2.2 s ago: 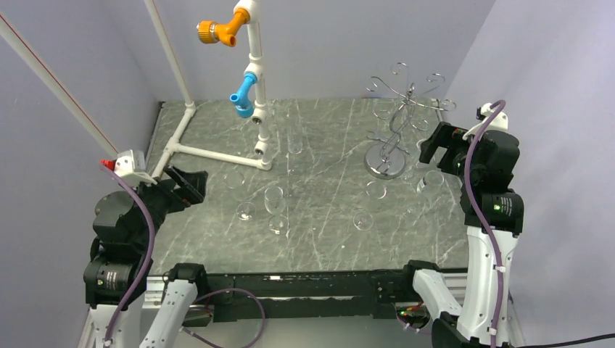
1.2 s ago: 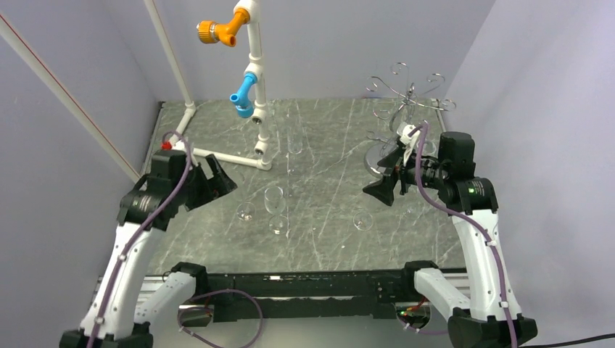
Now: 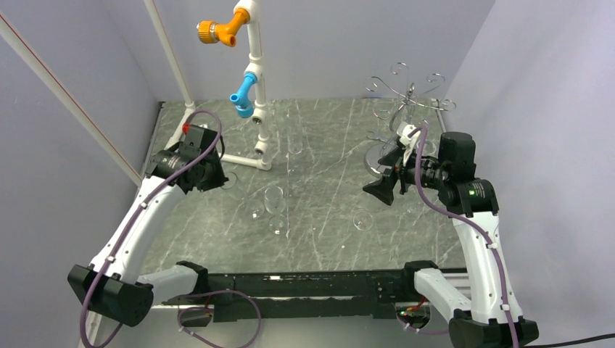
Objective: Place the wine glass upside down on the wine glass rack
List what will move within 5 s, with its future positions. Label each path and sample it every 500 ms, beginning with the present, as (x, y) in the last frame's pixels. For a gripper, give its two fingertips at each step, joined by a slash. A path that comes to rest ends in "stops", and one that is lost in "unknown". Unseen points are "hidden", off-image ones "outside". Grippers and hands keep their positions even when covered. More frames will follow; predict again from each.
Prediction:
clear champagne flute: (241, 194) (236, 181) (267, 162) (298, 144) (304, 139) (335, 139) (366, 148) (376, 144) (378, 137) (379, 143) (383, 141)
robot's left gripper: (220, 184)/(220, 184) (181, 183)/(181, 183) (230, 155)/(230, 155) (266, 139)/(266, 139) (270, 136)/(272, 136) (225, 150)/(246, 149) (211, 169)/(235, 165) (220, 178)/(244, 174) (225, 183)/(248, 181) (227, 187)/(250, 185) (234, 190)/(258, 187)
robot's right gripper: (363, 187)/(377, 162) (359, 183)/(371, 158) (350, 152)/(360, 135) (345, 140)/(357, 134) (351, 133)/(351, 133) (380, 111)/(380, 111) (397, 109)/(397, 108) (408, 106)/(408, 106) (395, 101)/(395, 100) (383, 107)/(383, 107) (385, 116)/(385, 116)

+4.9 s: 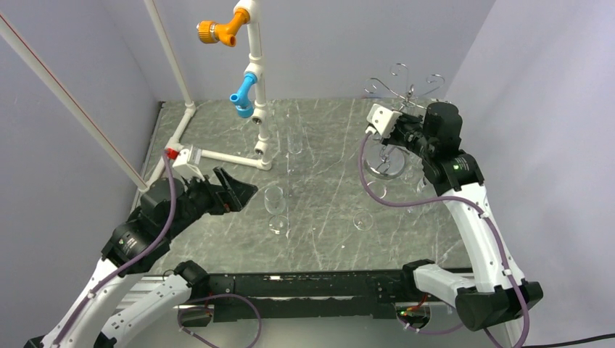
clear wine glass with sticker: (276, 208) (276, 208) (276, 208) (279, 207) (284, 207) (276, 206) (267, 196) (267, 185) (264, 180) (263, 170) (292, 142)
robot's left gripper: (233, 189)/(256, 187) (239, 196)/(263, 192) (242, 204)/(268, 198) (252, 196)/(266, 192) (264, 193)/(265, 192) (250, 197)/(250, 197) (239, 189)/(239, 189) (239, 177)/(239, 177) (238, 174)/(238, 174) (225, 170)/(235, 167) (203, 174)/(220, 170)
robot's right gripper: (385, 116)/(386, 115) (381, 122)/(385, 114) (374, 134)/(391, 105) (371, 144)/(392, 112) (367, 148)/(388, 117) (356, 158)/(372, 128) (316, 180)/(325, 168) (297, 182)/(312, 187) (295, 187)/(298, 189) (295, 169)/(295, 169) (336, 123)/(336, 123)

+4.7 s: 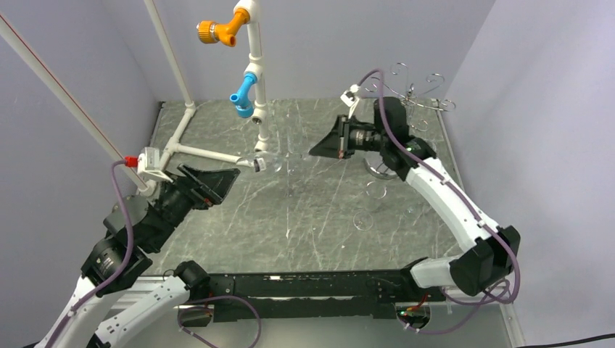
clear wine glass with sticker: (271, 161) (310, 126) (343, 113) (356, 117) (363, 118) (354, 112) (355, 118) (361, 124) (363, 120) (366, 115) (368, 114)
robot's left gripper: (220, 173)/(238, 169) (194, 177)/(211, 172) (204, 180)/(224, 175) (208, 183)/(229, 178) (211, 183)/(233, 179) (211, 183)/(233, 179) (212, 185)/(234, 181) (222, 182)/(243, 178) (228, 180)/(249, 176) (256, 163)/(281, 160) (316, 169)/(341, 178)
robot's right gripper: (311, 151)/(311, 151) (360, 91)/(361, 91) (376, 75)/(376, 74) (384, 76)/(385, 76) (389, 80)/(389, 80) (379, 75)/(379, 75) (369, 81)/(370, 80) (373, 90)/(375, 87) (374, 92)/(377, 85) (364, 99)/(374, 81) (396, 114)/(413, 104)

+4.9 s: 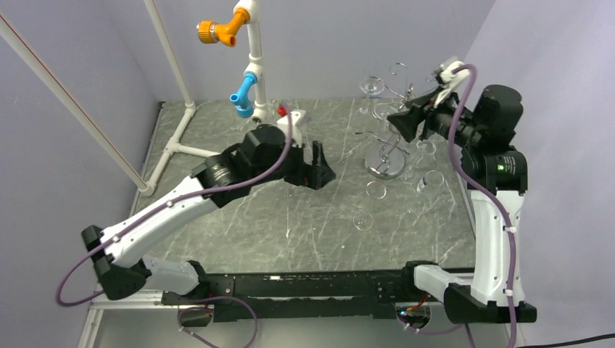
clear champagne flute: (370, 204) (370, 204) (370, 204) (370, 204) (360, 206) (329, 188) (309, 170) (307, 168) (307, 167) (312, 168) (347, 175)
robot's left gripper: (308, 168)/(334, 176) (349, 179)/(365, 185) (359, 190)/(370, 194) (364, 189)/(370, 191) (362, 188)/(362, 188) (315, 178)/(315, 178) (277, 161)/(277, 161) (282, 163)/(282, 163) (277, 162)/(277, 162) (280, 163)/(280, 163) (250, 176)/(270, 173)
robot's right gripper: (387, 116)/(403, 104) (417, 113)/(436, 111) (415, 115)/(432, 113) (412, 118)/(429, 116) (411, 120)/(427, 118) (364, 162)/(372, 154) (343, 182)/(351, 178) (340, 173)/(346, 173) (344, 168)/(353, 166) (345, 166)/(345, 166) (391, 145)/(391, 144)

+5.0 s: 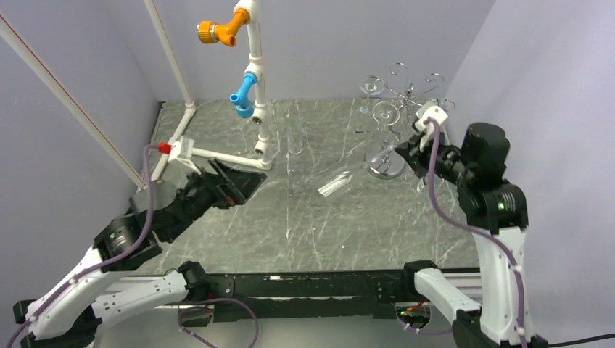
clear champagne flute: (350, 176) (390, 167) (417, 153) (415, 157) (413, 161) (411, 160) (412, 156) (416, 148) (418, 143) stops
robot's left gripper: (246, 177)/(266, 174) (238, 180)/(260, 177) (241, 182)/(264, 180) (243, 185)/(265, 182) (243, 186)/(266, 183) (244, 185)/(266, 183) (244, 186)/(267, 183) (247, 186)/(270, 183) (255, 181)/(279, 179) (285, 138)/(315, 135) (292, 149)/(322, 153)
robot's right gripper: (396, 146)/(397, 146) (444, 136)/(444, 136) (449, 120)/(449, 119) (437, 105)/(437, 104) (431, 113)/(432, 113) (432, 123)/(432, 122) (430, 120)/(435, 115) (427, 126)/(440, 112) (423, 131)/(442, 113) (395, 140)/(415, 122) (441, 134)/(465, 136)

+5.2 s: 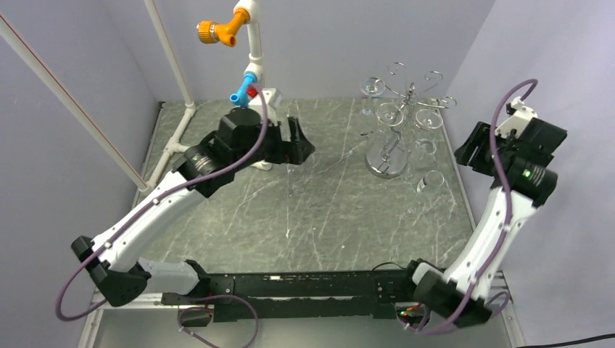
clear wine glass with sticker: (426, 189) (426, 189) (426, 189) (423, 194) (398, 199) (372, 189) (360, 174) (358, 174) (351, 180) (327, 196) (318, 203)
robot's left gripper: (286, 145)/(313, 148) (269, 147)/(295, 154) (269, 152)/(295, 159) (266, 155)/(291, 161) (278, 181)/(299, 183) (297, 192)/(313, 188) (313, 194)/(322, 187) (320, 188)/(323, 185) (314, 191)/(314, 191) (276, 194)/(276, 194) (295, 170)/(295, 170)
robot's right gripper: (455, 152)/(474, 159) (437, 173)/(452, 176) (435, 183)/(443, 184) (440, 183)/(441, 183) (415, 187)/(416, 187) (391, 175)/(391, 174) (387, 157)/(388, 157) (387, 156)/(387, 156) (381, 168)/(390, 162) (386, 172)/(404, 157) (392, 125)/(407, 130)

